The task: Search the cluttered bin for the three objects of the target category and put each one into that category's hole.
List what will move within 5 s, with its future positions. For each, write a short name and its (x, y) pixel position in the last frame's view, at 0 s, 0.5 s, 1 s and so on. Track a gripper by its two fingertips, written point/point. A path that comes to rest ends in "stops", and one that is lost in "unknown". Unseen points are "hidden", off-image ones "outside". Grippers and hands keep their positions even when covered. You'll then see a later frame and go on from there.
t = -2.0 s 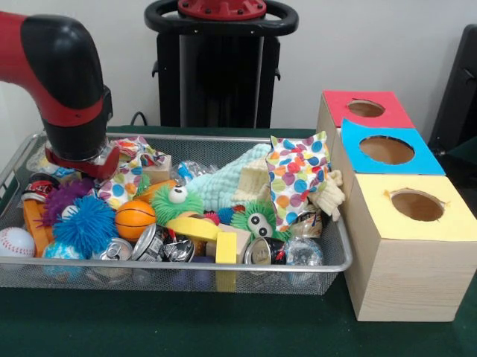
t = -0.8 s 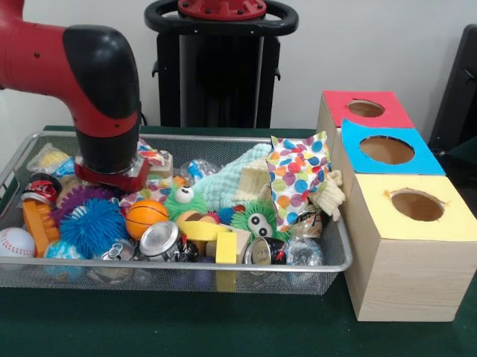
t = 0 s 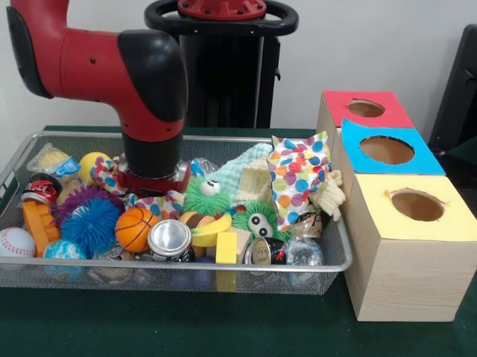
crumpled polka-dot wrapper: (123, 175) (121, 175) (122, 174) (125, 175) (129, 173) (136, 166) (130, 172) stops
crumpled polka-dot wrapper: (154, 205) (149, 198) (149, 194) (147, 193) (146, 192) (147, 191) stops
green spiky toy with eyes: (206, 197) (214, 195) (220, 194) (224, 193) (230, 192) (236, 190) (230, 190) (221, 190) stops
orange toy brick: hidden (183, 199) (186, 197) (191, 195) (194, 196) (192, 193) (190, 192) (194, 190) stops
gripper: (156, 217)/(156, 217) (174, 212)/(174, 212) (181, 207)/(181, 207) (192, 208)/(192, 208) (203, 212)/(203, 212) (219, 209)/(219, 209) (209, 202)/(209, 202) (197, 183)/(197, 183) (199, 178)/(199, 178) (191, 163)/(191, 163) (156, 141)/(156, 141)

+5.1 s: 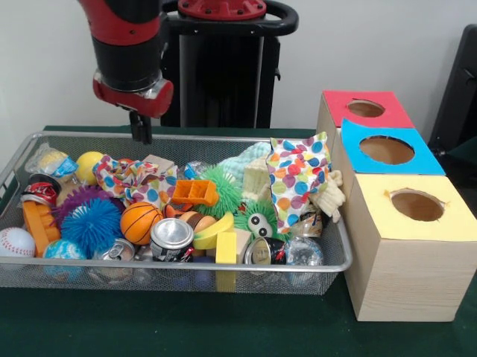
small orange basketball: (142, 223) (142, 223) (142, 223) (142, 223) (142, 223) (142, 223) (142, 223) (142, 223) (144, 222) (150, 221) (156, 221)
crumpled polka-dot wrapper: (130, 176) (130, 176) (129, 176) (124, 177) (112, 170) (103, 163) (97, 161) (97, 161) (97, 162) (94, 164) (88, 164)
blue spiky ball: (92, 225) (92, 225) (92, 225) (92, 225) (92, 225) (93, 226) (94, 226) (93, 228) (98, 230) (105, 230) (111, 226)
purple spiky ball: (84, 210) (84, 210) (84, 210) (84, 210) (84, 211) (83, 212) (82, 212) (81, 216) (81, 218) (87, 215) (97, 210)
gripper: (138, 140)/(138, 140) (119, 147)/(119, 147) (110, 154)/(110, 154) (99, 166)/(99, 166) (81, 180)/(81, 180) (62, 192)/(62, 192) (70, 209)/(70, 209) (73, 222)/(73, 222) (81, 227)/(81, 227) (95, 225)/(95, 225) (119, 212)/(119, 212)

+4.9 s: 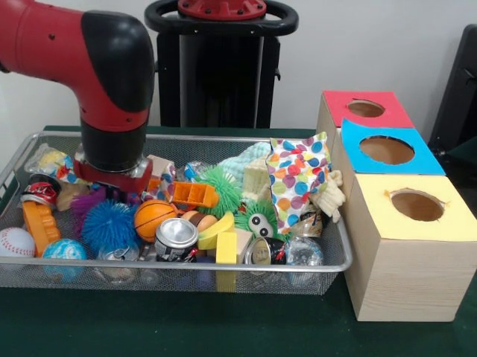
crumpled polka-dot wrapper: (158, 188) (162, 193) (167, 194) (170, 195) (177, 196) (187, 197) (190, 195) (185, 195) stops
orange toy brick: (195, 195) (194, 196) (195, 198) (196, 199) (202, 199) (208, 199) (209, 198) (202, 199) stops
gripper: (111, 215)/(111, 215) (146, 208)/(146, 208) (156, 209)/(156, 209) (158, 208)/(158, 208) (174, 208)/(174, 208) (188, 208)/(188, 208) (191, 205)/(191, 205) (161, 184)/(161, 184) (69, 124)/(69, 124) (60, 116)/(60, 116) (88, 143)/(81, 140)

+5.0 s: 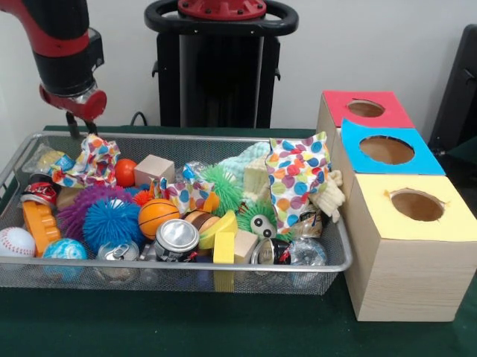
crumpled polka-dot wrapper: (89, 164) (97, 164) (98, 164) (97, 161) (107, 162) (117, 162) (115, 163) (115, 163) (118, 164) (125, 167) (133, 173)
crushed clear bottle with blue label: (51, 165) (51, 166) (51, 167) (52, 168) (56, 171) stops
gripper: (88, 143)/(81, 140) (111, 157)/(92, 151) (113, 160)/(94, 154) (100, 155)/(100, 155) (102, 159)/(102, 159) (114, 156)/(114, 156) (114, 150)/(114, 150) (114, 150)/(114, 150) (115, 153)/(115, 153) (130, 172)/(130, 172) (156, 198)/(156, 198)

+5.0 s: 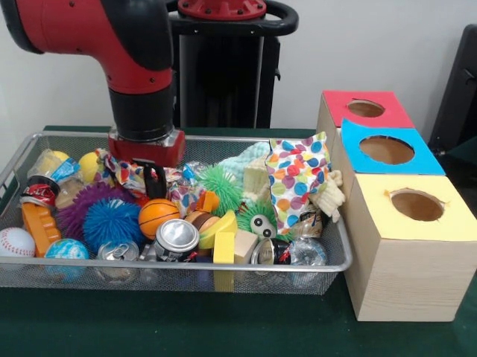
crushed clear bottle with blue label: (58, 172) (58, 172) (58, 172) (58, 172) (61, 173) (64, 173) (69, 174) (75, 175) (80, 176) (85, 176) (86, 176)
yellow ball: (94, 167) (94, 167) (94, 167) (94, 167) (95, 167) (96, 166) (98, 166) (101, 165) (104, 164) stops
crushed red and black cola can: (40, 193) (40, 193) (40, 193) (40, 193) (40, 193) (40, 193) (43, 195) (47, 197) (51, 200) stops
gripper: (156, 198)/(156, 198) (167, 203)/(167, 203) (123, 184)/(123, 184) (66, 161)/(45, 154) (62, 164)/(42, 158) (62, 172)/(41, 165) (65, 184)/(44, 178) (72, 186)/(50, 180) (73, 186)/(52, 180) (68, 185)/(68, 185) (70, 184)/(70, 184)

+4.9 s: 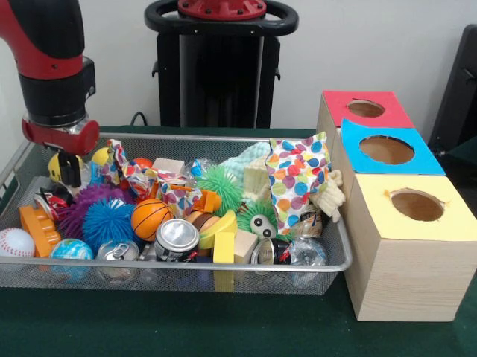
crushed clear bottle with blue label: (88, 176) (77, 179) (77, 176) (77, 176) (77, 176) (75, 176) (67, 176) (63, 180) (62, 181) (63, 182) (61, 186)
crushed red and black cola can: (55, 202) (47, 195) (47, 195) (47, 195) (47, 195) (47, 195) (43, 195) (39, 197) stops
gripper: (70, 185)/(70, 185) (85, 171)/(85, 171) (103, 157)/(78, 151) (104, 161)/(80, 156) (113, 168)/(91, 163) (117, 177)/(95, 172) (95, 190)/(72, 184) (85, 198)/(64, 193) (88, 202)/(66, 196) (88, 203)/(66, 197) (82, 209)/(82, 209)

